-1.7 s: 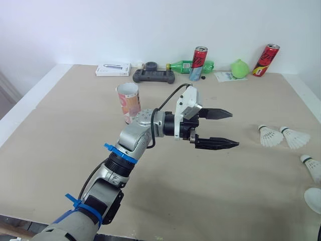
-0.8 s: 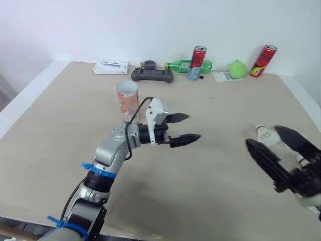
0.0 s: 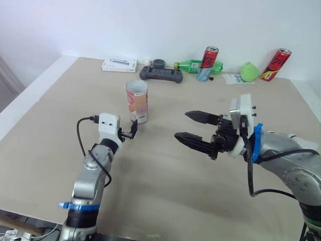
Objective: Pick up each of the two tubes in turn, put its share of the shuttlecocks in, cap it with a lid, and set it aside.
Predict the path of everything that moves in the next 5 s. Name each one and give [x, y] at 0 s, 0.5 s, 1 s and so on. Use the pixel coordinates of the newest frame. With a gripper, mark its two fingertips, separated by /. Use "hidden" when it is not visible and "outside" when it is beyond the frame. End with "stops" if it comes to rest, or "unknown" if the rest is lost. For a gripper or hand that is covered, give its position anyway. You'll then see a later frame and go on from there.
pink and orange shuttlecock tube: [137, 102] [137, 100] [136, 98] [136, 96] [141, 112] [145, 125] [147, 126] [147, 126] [144, 126] [149, 126] [153, 126]
white shuttlecock: hidden [276, 140] [276, 140] [274, 139] [269, 136] [269, 136] [269, 135] [256, 128] [225, 119] [192, 120] [165, 122]
white shuttlecock: hidden hidden hidden [315, 172] [312, 168] [311, 168] [312, 168] [311, 166] [309, 164] [312, 167] [315, 170]
white shuttlecock: [302, 145] [301, 144] [300, 143] [298, 142] [294, 138] [293, 138] [294, 138] [293, 136] [289, 135] [294, 138] [298, 140]
left gripper: [113, 117]/[137, 119] [122, 110]/[146, 114] [125, 105]/[148, 110] [126, 102]/[145, 110] [129, 114]/[139, 129] [132, 125]/[139, 140] [134, 126]/[141, 141] [134, 127]/[141, 142] [132, 127]/[139, 143] [136, 127]/[143, 142] [139, 127]/[146, 142]
right gripper: [175, 135]/[185, 113] [169, 136]/[180, 115] [170, 137]/[183, 118] [184, 138]/[203, 123] [224, 136]/[251, 132] [239, 134]/[266, 132] [248, 134]/[269, 132] [246, 128]/[258, 127] [216, 121]/[228, 116] [186, 126]/[195, 113] [182, 130]/[191, 113]

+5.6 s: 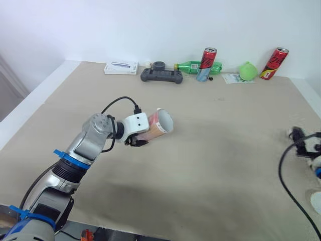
pink and orange shuttlecock tube: [154, 126] [157, 128] [159, 129] stops
white shuttlecock: hidden [318, 169] [319, 169] [320, 169] [273, 153] [210, 132] [179, 122] [175, 123] [172, 124] [170, 125] [169, 125]
white shuttlecock: [302, 141] [304, 141] [306, 142] [307, 142] [308, 143] [310, 145] [310, 145] [309, 144] [308, 143] [306, 142] [282, 127]
left gripper: [141, 127]/[148, 142] [145, 129]/[152, 144] [147, 131]/[154, 146] [147, 131]/[154, 146] [148, 131]/[155, 146] [150, 130]/[157, 145] [150, 130]/[157, 145] [150, 130]/[157, 145] stops
right gripper: [294, 127]/[319, 128] [310, 167]/[320, 166] [305, 169]/[320, 165] [314, 160]/[320, 161] [269, 149]/[273, 148] [203, 136]/[207, 130] [193, 133]/[202, 125] [233, 137]/[250, 132] [273, 142]/[297, 138] [293, 141]/[308, 139] [272, 129]/[282, 127]

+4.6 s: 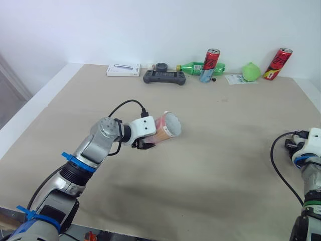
pink and orange shuttlecock tube: [161, 129] [160, 129] [165, 128] [165, 128] [166, 128] [164, 128] [165, 128] [177, 119] [187, 125] [189, 132] [189, 136]
white shuttlecock: [306, 142] [274, 122] [188, 119] hidden hidden hidden [174, 124] [183, 112] [190, 117] [191, 124] [192, 129]
round white plastic lid: hidden hidden hidden hidden hidden [320, 203] hidden hidden [320, 202] [320, 201] [315, 196]
left gripper: [148, 130]/[155, 145] [147, 130]/[154, 145] [152, 129]/[160, 144] [153, 129]/[160, 144] [154, 129]/[161, 144] [152, 129]/[159, 144] [153, 129]/[160, 144] [167, 123]/[178, 138] [179, 129]/[194, 143] [182, 135]/[197, 148] [182, 139]/[197, 152]
right gripper: [296, 140]/[307, 139] [263, 125]/[273, 123] [184, 129]/[188, 123] [178, 127]/[180, 123] [172, 126]/[173, 122] [165, 128]/[166, 125] [177, 117]/[177, 115] [254, 136]/[254, 128] outside outside [313, 188]/[315, 185]

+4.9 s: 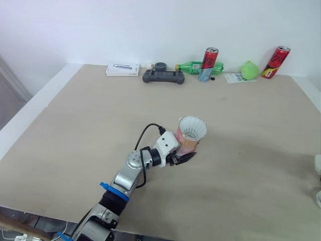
round white plastic lid: [320, 200] [294, 177] [247, 143] [196, 115] [198, 114] [198, 116] [197, 120] [196, 122] [195, 122] stops
right gripper: [319, 193]/[320, 191] [291, 167]/[292, 164] [243, 131]/[244, 127] [194, 104]/[193, 100] [195, 103]/[194, 100] [195, 105]/[194, 102] [193, 110]/[192, 107] [191, 114]/[191, 110] [196, 123]/[187, 98] [189, 117]/[188, 114] [188, 125]/[187, 122]

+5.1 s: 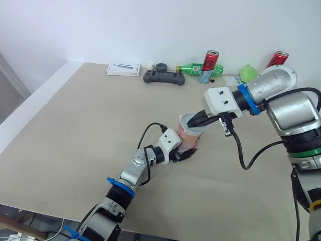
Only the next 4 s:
pink and orange shuttlecock tube: [191, 134] [191, 134] [183, 136] [186, 129] [188, 123] [191, 116] [300, 121] [317, 150] [316, 156]
round white plastic lid: [193, 123] [194, 123] [187, 123] [189, 116] [191, 109] [194, 102] [307, 100] hidden hidden
left gripper: [183, 136]/[198, 149] [183, 137]/[198, 150] [169, 141]/[180, 160] [161, 133]/[172, 151] [153, 124]/[164, 143] [144, 116]/[156, 134] [187, 107]/[198, 128] [197, 113]/[206, 136] [197, 114]/[206, 138]
right gripper: [188, 127]/[187, 124] [191, 112]/[192, 107] [199, 157]/[211, 140] [193, 148]/[206, 136] [186, 140]/[201, 131] [180, 132]/[196, 127] [277, 132]/[297, 133] [299, 153]/[317, 158] [297, 157]/[316, 166]

